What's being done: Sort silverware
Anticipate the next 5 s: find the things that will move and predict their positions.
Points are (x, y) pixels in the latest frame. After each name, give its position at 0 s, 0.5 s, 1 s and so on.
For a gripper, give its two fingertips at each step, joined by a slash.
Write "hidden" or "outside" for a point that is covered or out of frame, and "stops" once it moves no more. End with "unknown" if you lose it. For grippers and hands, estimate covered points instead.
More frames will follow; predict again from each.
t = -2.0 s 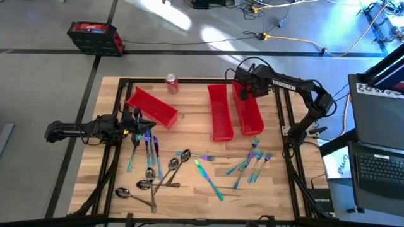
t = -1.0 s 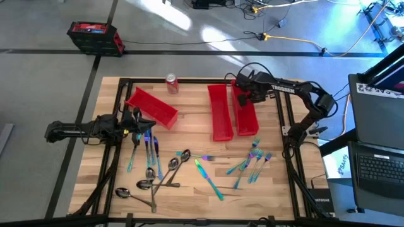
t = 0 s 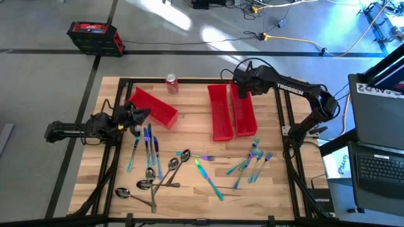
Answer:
robot's left gripper: (151, 109)/(151, 110) (148, 103)/(151, 111) (154, 97)/(157, 108) (152, 98)/(152, 109) (153, 102)/(151, 112) (148, 110)/(144, 119) (151, 108)/(147, 117) (152, 110)/(149, 117) (151, 111)/(151, 112) (151, 112)/(151, 112) (158, 109)/(158, 109)
robot's right gripper: (258, 89)/(259, 89) (256, 85)/(257, 85) (258, 85)/(260, 84) (256, 86)/(257, 85) (233, 93)/(234, 92) (229, 103)/(229, 103) stops

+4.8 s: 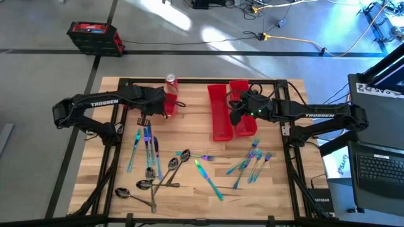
red plastic bin: (151, 102) (162, 103) (169, 112) (177, 120) (184, 114) (185, 115) (186, 113) (187, 112) (190, 110) (187, 112) (183, 116)
robot's left gripper: (152, 109)/(152, 109) (164, 108)/(164, 108) (180, 112)/(180, 112) (182, 111)/(182, 111) (188, 106)/(188, 106) (189, 108)/(189, 108) (193, 103)/(193, 103) (191, 107)/(191, 107) (197, 103)/(197, 103) (195, 103)/(195, 103) (192, 110)/(192, 110)
robot's right gripper: (229, 102)/(229, 102) (231, 98)/(231, 98) (239, 93)/(239, 93) (241, 92)/(241, 92) (243, 89)/(243, 89) (243, 89)/(243, 89) (244, 90)/(244, 90) (244, 91)/(245, 90) stops

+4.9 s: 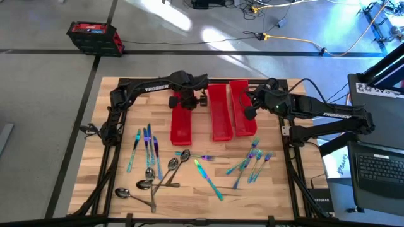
red plastic bin: (182, 117) (188, 115) stops
robot's left gripper: (191, 110)/(191, 110) (198, 108)/(198, 108) (198, 107)/(199, 107) (198, 107)/(199, 107) (198, 107)/(199, 107) (198, 107)/(199, 107) (198, 108)/(199, 108) (199, 106)/(202, 106) (198, 105)/(203, 105) (195, 104)/(200, 106) (188, 104)/(193, 107)

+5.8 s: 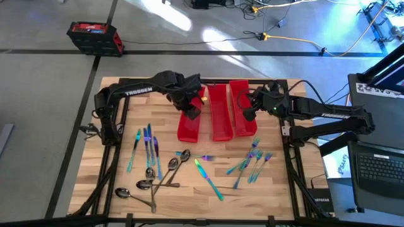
robot's left gripper: (186, 111)/(190, 115) (185, 108)/(187, 113) (195, 96)/(196, 103) (177, 104)/(179, 110) (170, 117)/(172, 122) (173, 122)/(174, 128) (178, 125)/(179, 130) (182, 125)/(183, 131) (183, 125)/(184, 130) (179, 130)/(179, 130) (165, 138)/(165, 138)
robot's right gripper: (246, 95)/(246, 95) (246, 95)/(246, 95) (244, 94)/(244, 94) (242, 94)/(242, 94) (241, 93)/(241, 93) (240, 94)/(240, 93) (239, 94)/(239, 94) (236, 92)/(236, 92) (230, 99)/(230, 99) (221, 122)/(221, 122) (217, 140)/(217, 140)

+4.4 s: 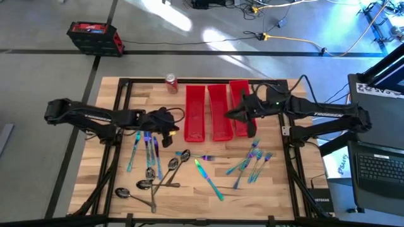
robot's left gripper: (179, 129)/(179, 129) (168, 136)/(168, 136) (160, 151)/(160, 151) (164, 162)/(164, 162) (169, 173)/(169, 173) (169, 172)/(169, 172) (171, 167)/(171, 167) (172, 166)/(172, 166) stops
robot's right gripper: (223, 117)/(223, 117) (218, 139)/(217, 139) (220, 163)/(220, 162) (237, 172)/(237, 172) (249, 193)/(248, 192) (242, 198)/(239, 189) (239, 192)/(237, 183) (236, 184)/(234, 177) (235, 181)/(234, 175) stops

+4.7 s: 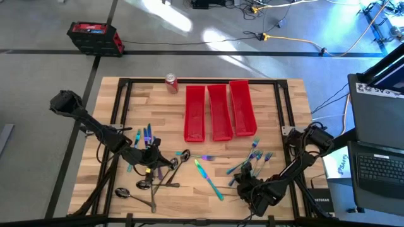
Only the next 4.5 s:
iridescent fork: (242, 172) (242, 173) (242, 175) (242, 176) (243, 176) (240, 172) (225, 158) (210, 143) (205, 142) (203, 137)
robot's left gripper: (172, 164)/(172, 164) (172, 164)/(172, 164) (172, 163)/(172, 163) (172, 163)/(172, 163) (172, 162)/(172, 162) (172, 162)/(172, 162) (174, 158)/(174, 158) (176, 151)/(176, 151) (181, 136)/(181, 140) (183, 129)/(184, 135)
robot's right gripper: (234, 178)/(234, 176) (234, 178)/(233, 176) (234, 176)/(234, 176) (233, 178)/(233, 178) (233, 179)/(233, 179) (229, 172)/(229, 172) (213, 157)/(213, 157) (195, 139)/(195, 139) (191, 142)/(191, 142) (189, 136)/(189, 136)

